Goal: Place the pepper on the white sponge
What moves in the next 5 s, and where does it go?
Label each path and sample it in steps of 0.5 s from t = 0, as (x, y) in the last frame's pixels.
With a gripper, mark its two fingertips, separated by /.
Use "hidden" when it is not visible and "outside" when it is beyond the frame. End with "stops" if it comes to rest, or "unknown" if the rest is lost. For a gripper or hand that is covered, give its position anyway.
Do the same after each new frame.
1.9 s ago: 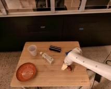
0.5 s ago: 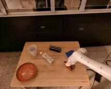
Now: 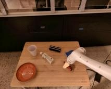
dark red pepper: (69, 67) (69, 67) (69, 65) (69, 64) (70, 63) (70, 62) (70, 60) (70, 60) (70, 60) stops
robot's right gripper: (64, 67)/(68, 58) (64, 68)/(69, 59) (65, 68)/(69, 61) (66, 64)/(67, 62) (66, 63)/(68, 61) (66, 62)/(68, 59) (67, 61)/(69, 57) (66, 59)/(69, 56) (66, 59)/(69, 56) stops

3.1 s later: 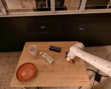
dark red pepper: (70, 60) (70, 60) (70, 59) (70, 59) (70, 59) (70, 58) (70, 58) (70, 57) (70, 57) stops
robot's right gripper: (67, 61)/(69, 57) (67, 59)/(69, 56) (67, 59)/(69, 55) (67, 58)/(69, 55) (66, 58)/(69, 55) (66, 58)/(69, 55) (67, 57)/(69, 54) (67, 57)/(69, 54) stops

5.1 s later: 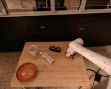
robot's right gripper: (67, 57)/(69, 53) (66, 56)/(69, 53) (66, 56)/(69, 53) (66, 56)/(69, 53) (66, 56)/(69, 52) (66, 55)/(69, 52) (66, 55)/(69, 52) stops

